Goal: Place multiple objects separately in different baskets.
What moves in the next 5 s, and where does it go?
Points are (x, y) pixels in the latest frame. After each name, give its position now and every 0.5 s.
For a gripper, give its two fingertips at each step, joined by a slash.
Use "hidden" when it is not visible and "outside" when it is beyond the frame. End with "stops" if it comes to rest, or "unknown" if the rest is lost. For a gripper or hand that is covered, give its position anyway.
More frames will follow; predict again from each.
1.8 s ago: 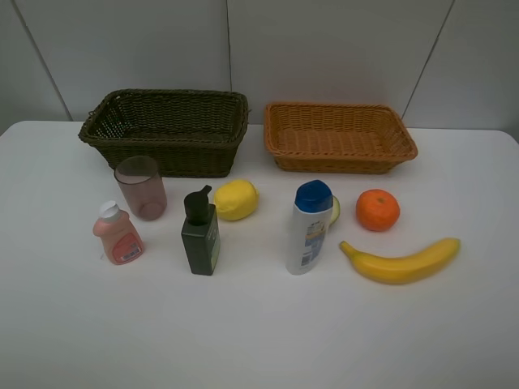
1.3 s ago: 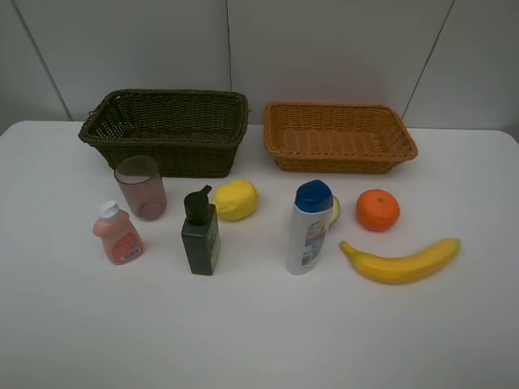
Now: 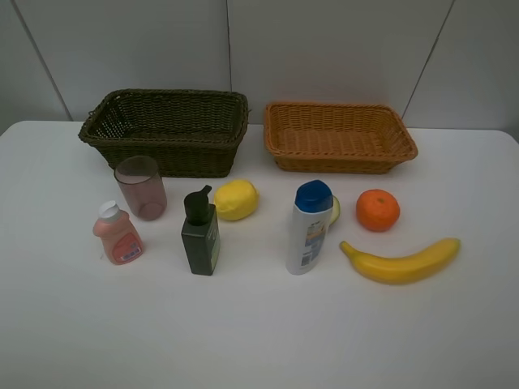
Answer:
yellow banana: (401, 266) (401, 266) (401, 266) (401, 266) (401, 266) (403, 267) (404, 267) (417, 268) (423, 263) (433, 241) (434, 189)
black robot gripper: outside (488, 248)/(491, 180) (453, 267)/(443, 202) (434, 280)/(421, 221) (419, 290)/(408, 236) (415, 292)/(406, 246) (411, 293)/(404, 256) (410, 288)/(409, 260) (417, 284)/(414, 256) (427, 263)/(424, 235) (429, 211)/(426, 184)

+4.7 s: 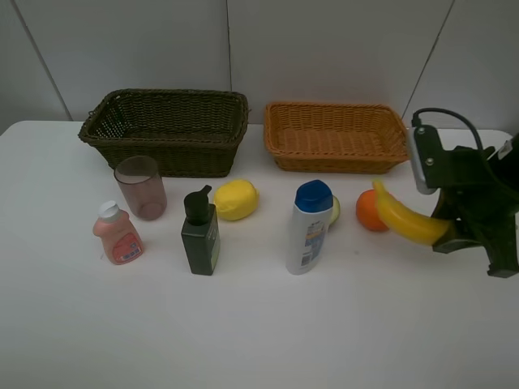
yellow banana: (439, 226) (430, 160) (399, 123) (345, 114) (331, 138) (329, 138) (328, 139) stops
black robot gripper: (433, 249)/(430, 220) (425, 182)/(421, 156) (394, 141)/(391, 119) (342, 131)/(339, 112) (333, 150)/(328, 134) (332, 150)/(327, 133) (331, 150)/(324, 128) (330, 139)/(327, 112) (337, 116)/(341, 92) (351, 119)/(358, 96) (369, 144)/(378, 113)

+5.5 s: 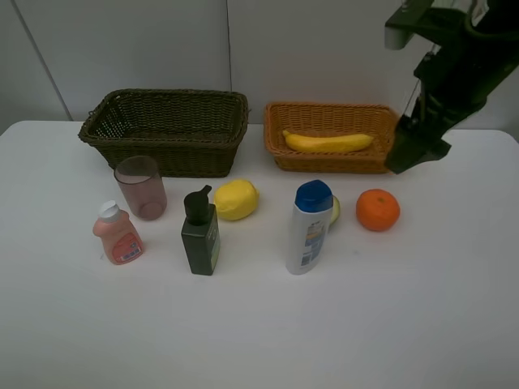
orange fruit: (378, 210) (378, 210) (378, 210) (378, 210) (378, 210) (378, 210) (381, 209) (390, 207) (398, 205) (403, 187) (400, 130)
black robot gripper: (388, 169)/(399, 132) (391, 196)/(399, 162) (384, 198)/(395, 168) (372, 203)/(390, 179) (360, 209)/(386, 190) (357, 214)/(386, 194) (359, 217)/(389, 195) (366, 215)/(396, 193) (374, 213)/(404, 190) (378, 195)/(408, 172) (375, 138)/(405, 117)

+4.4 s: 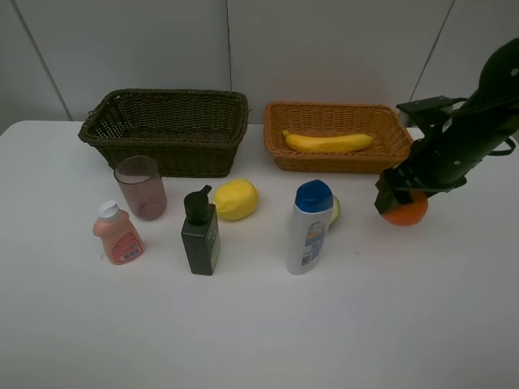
yellow banana: (328, 143) (328, 143) (328, 143) (328, 143) (326, 144) (324, 146) (316, 142) (321, 144) stops
orange fruit: (404, 203) (401, 146) (396, 110) (384, 113) (374, 124) (373, 126) (379, 132) stops
black robot gripper: (379, 211)/(409, 188) (376, 154)/(406, 133) (373, 116)/(401, 98) (362, 118)/(390, 103) (354, 127)/(381, 114) (353, 127)/(383, 114) (349, 128)/(390, 114) (349, 128)/(393, 113) (354, 116)/(400, 103) (359, 116)/(407, 107) (351, 111)/(403, 110)

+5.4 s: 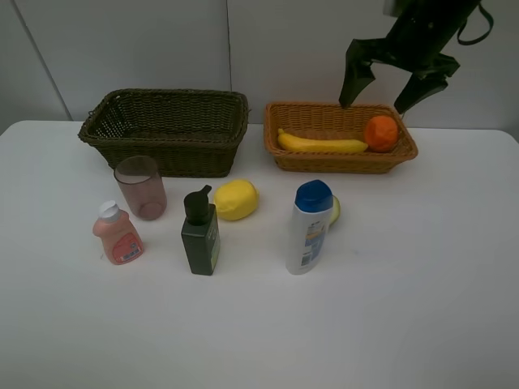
black robot gripper: (344, 107)/(399, 113) (325, 139)/(371, 133) (306, 170)/(342, 154) (307, 194)/(328, 166) (314, 214)/(322, 177) (315, 235)/(317, 191) (308, 240)/(314, 199) (310, 232)/(315, 205) (312, 226)/(317, 207) (313, 225)/(319, 206) (314, 224)/(321, 204)

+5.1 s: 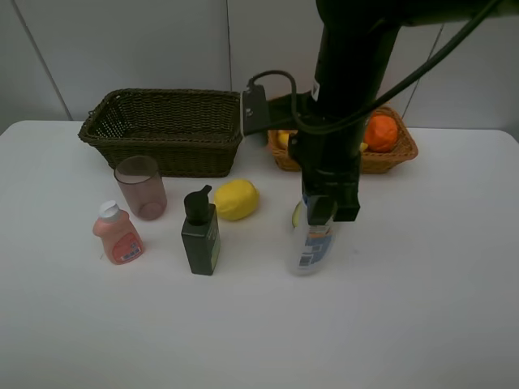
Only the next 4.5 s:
white shampoo bottle with blue cap: (317, 225) (295, 164) (273, 103) (244, 51) (203, 74) (189, 87) (197, 107) (205, 117) (209, 122) (207, 131)
black robot gripper: (315, 224)/(321, 204) (290, 162)/(301, 146) (266, 100)/(281, 87) (235, 49)/(253, 43) (200, 83)/(212, 70) (188, 107)/(198, 88) (195, 128)/(204, 109) (202, 137)/(211, 118) (206, 139)/(213, 118) (204, 140)/(201, 118)

